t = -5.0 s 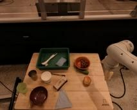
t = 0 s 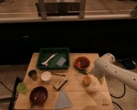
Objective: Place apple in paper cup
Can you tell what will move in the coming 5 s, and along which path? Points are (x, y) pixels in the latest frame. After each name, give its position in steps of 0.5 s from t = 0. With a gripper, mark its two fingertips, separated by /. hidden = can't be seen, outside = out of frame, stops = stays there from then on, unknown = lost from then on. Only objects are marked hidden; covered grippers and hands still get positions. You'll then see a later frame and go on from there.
robot's right gripper: (101, 83)/(87, 74) (100, 83)/(86, 75) (99, 82)/(85, 75) (98, 82)/(85, 75) (98, 82)/(84, 76) (97, 82)/(84, 77) (97, 82)/(84, 77) (97, 82)/(83, 77) stops

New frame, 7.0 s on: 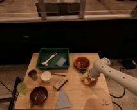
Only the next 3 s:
red-yellow apple: (87, 81) (87, 81) (87, 81) (88, 81) (88, 80) (89, 79) (89, 78)
robot's right gripper: (96, 81)/(83, 79) (96, 81)/(83, 79) (95, 82)/(82, 79) (94, 82)/(82, 80) (89, 81)/(86, 81) (88, 80)/(87, 80) (88, 78)/(87, 78)

